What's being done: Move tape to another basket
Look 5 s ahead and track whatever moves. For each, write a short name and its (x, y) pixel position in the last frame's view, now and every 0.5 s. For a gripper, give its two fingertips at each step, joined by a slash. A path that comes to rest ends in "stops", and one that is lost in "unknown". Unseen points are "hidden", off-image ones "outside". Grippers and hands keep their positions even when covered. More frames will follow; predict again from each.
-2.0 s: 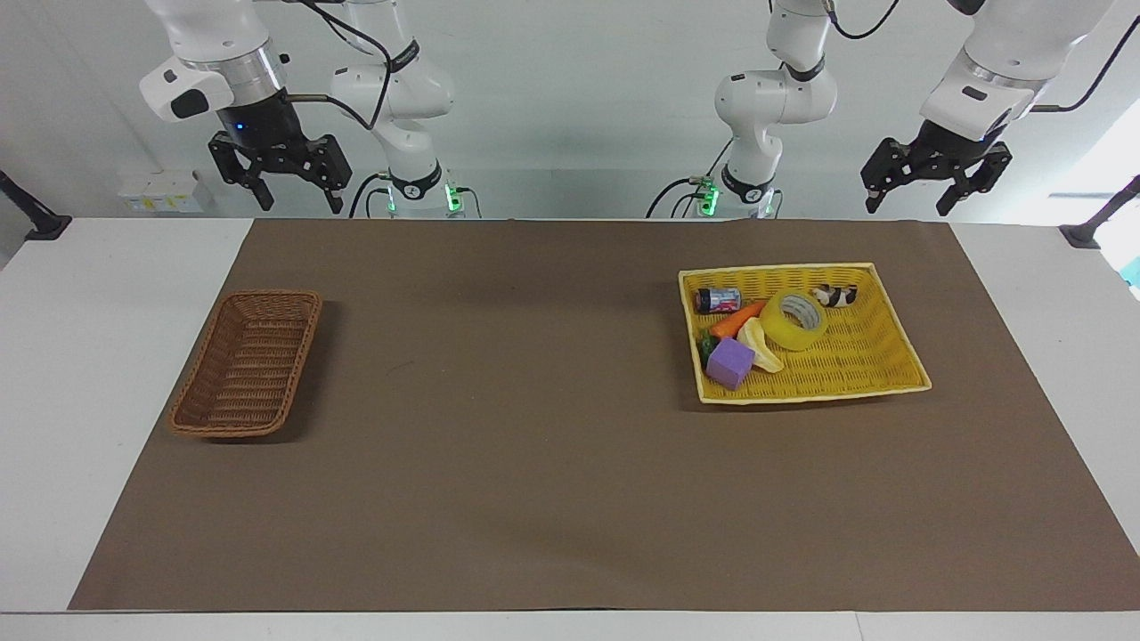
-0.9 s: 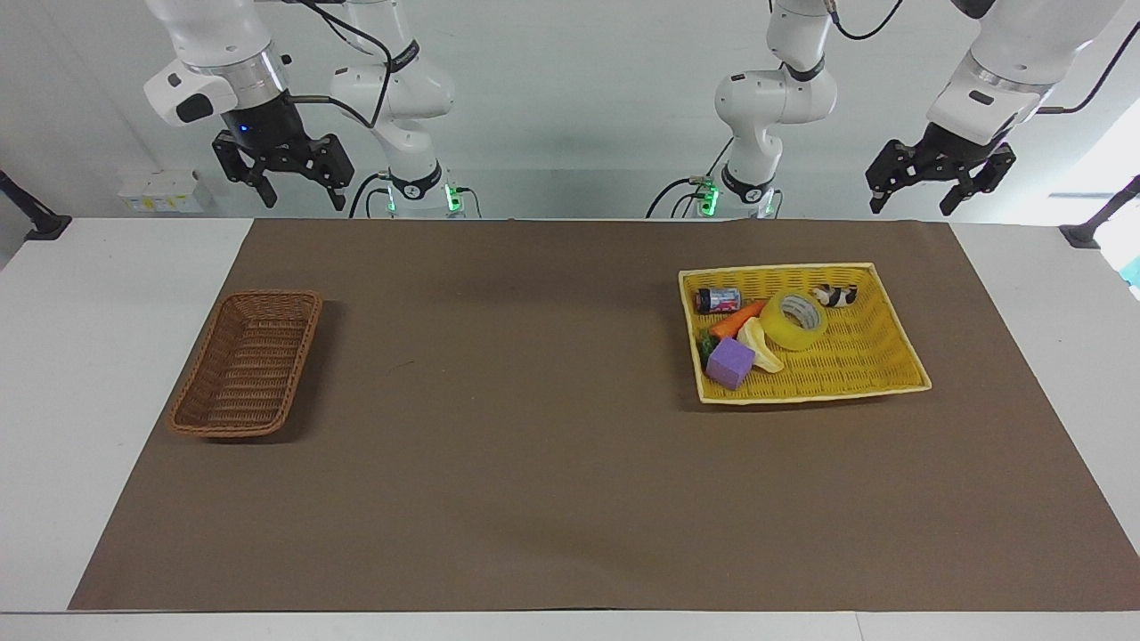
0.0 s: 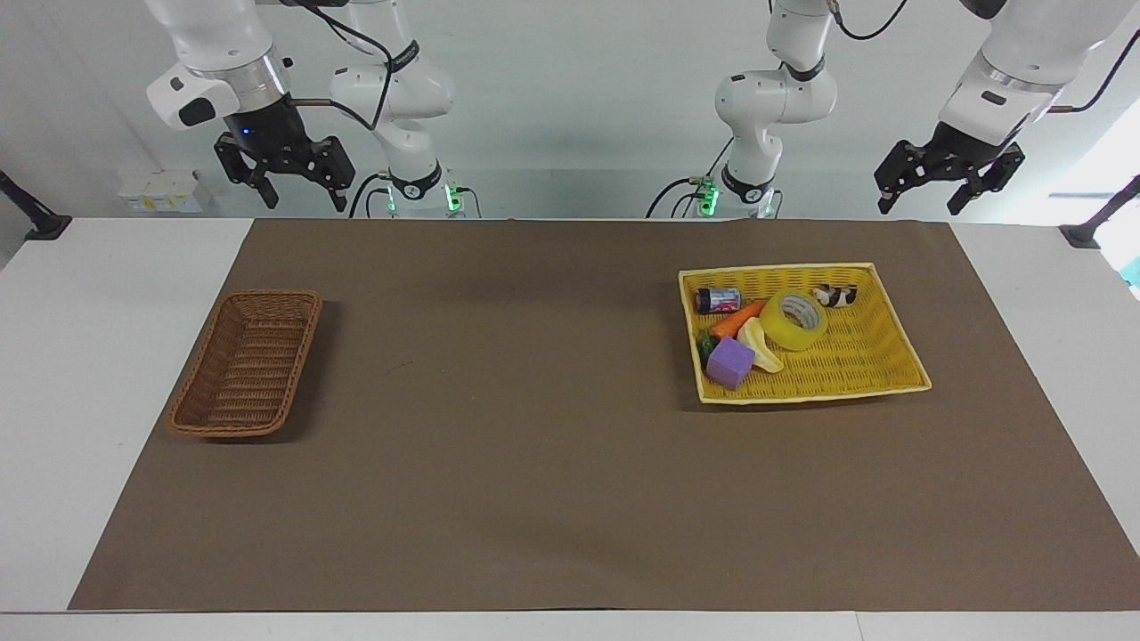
yellow tape roll: (793, 320) (793, 320) (793, 320) (793, 320) (793, 320) (793, 320) (793, 320) (814, 312) (819, 304) (762, 301) (666, 284)
robot's left gripper: (888, 208)/(953, 208) (894, 208)/(959, 207) (895, 208)/(959, 207) (889, 228)/(950, 227) (862, 282)/(917, 283) (834, 309)/(882, 316) (801, 329)/(836, 333) (828, 322)/(838, 323) (855, 309)/(865, 309) (776, 308)/(786, 307) (679, 288)/(688, 286)
robot's right gripper: (277, 203)/(341, 206) (278, 203)/(341, 206) (278, 203)/(341, 206) (278, 203)/(341, 206) (278, 203)/(341, 206) (278, 204)/(342, 207) (278, 204)/(342, 207) (278, 204)/(342, 207) (283, 203)/(346, 205) (324, 201)/(386, 197) (411, 218)/(462, 203)

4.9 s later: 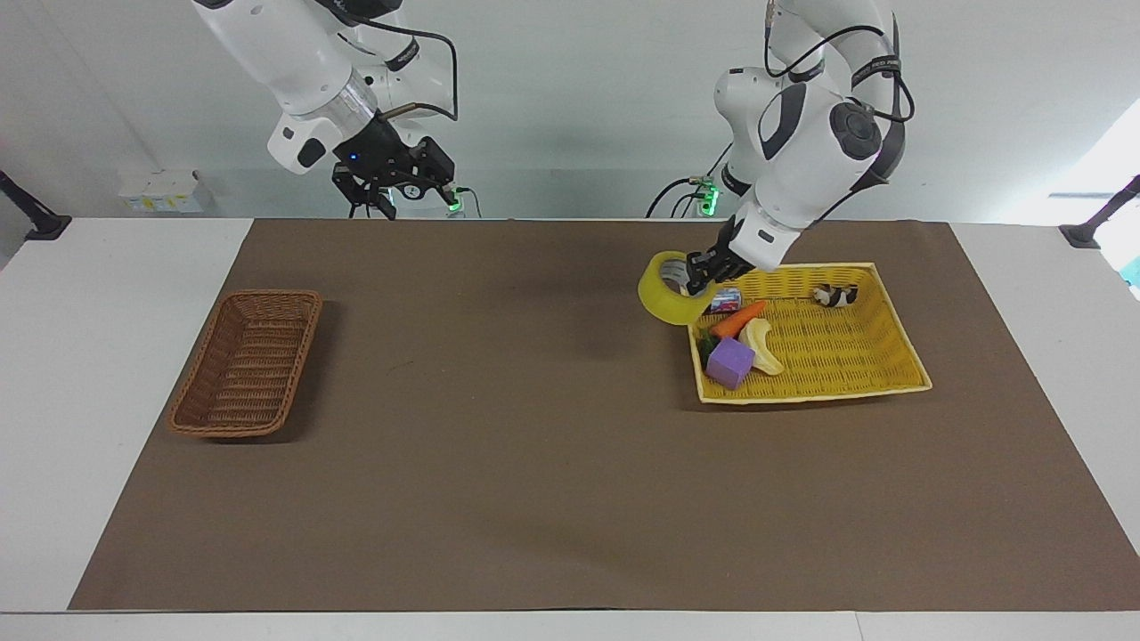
yellow tape roll: (675, 288) (612, 259) (557, 236) (530, 228) (522, 220) (519, 217) (510, 228) (488, 233) (428, 234) (322, 256) (261, 308)
robot's left gripper: (690, 291)/(700, 290) (626, 262)/(635, 260) (572, 243)/(582, 243) (545, 236)/(556, 237) (538, 227)/(549, 229) (535, 227)/(546, 229) (528, 236)/(539, 238) (519, 218)/(554, 227) (612, 231)/(657, 233) (758, 268)/(808, 269) (847, 248)/(909, 250)
robot's right gripper: (398, 214)/(451, 200) (462, 235)/(502, 215) (499, 244)/(532, 220) (497, 244)/(529, 217) (480, 243)/(510, 217) (487, 240)/(517, 213) (493, 236)/(514, 216) (487, 238)/(491, 235) (424, 243)/(424, 243) (321, 264)/(321, 264) (259, 316)/(259, 316)

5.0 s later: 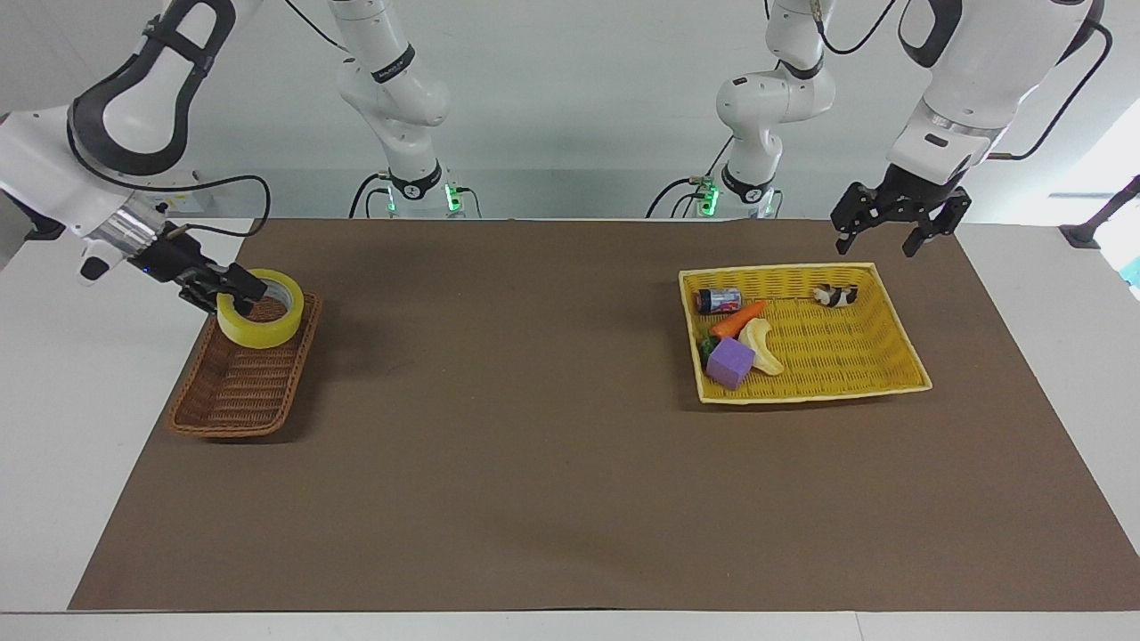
yellow tape roll: (260, 308) (249, 327) (245, 340) (239, 351) stops
robot's left gripper: (847, 248)/(909, 249) (860, 229)/(924, 229) (860, 229)/(924, 229) (878, 231)/(942, 230) stops
robot's right gripper: (259, 317)/(259, 317) (247, 334)/(247, 334) (233, 347)/(244, 344) (211, 349)/(249, 337) (184, 357)/(231, 341) (199, 338)/(260, 330) (264, 308)/(325, 310) (279, 248)/(339, 251) (313, 208)/(374, 215) (304, 194)/(365, 201) (287, 192)/(349, 197)

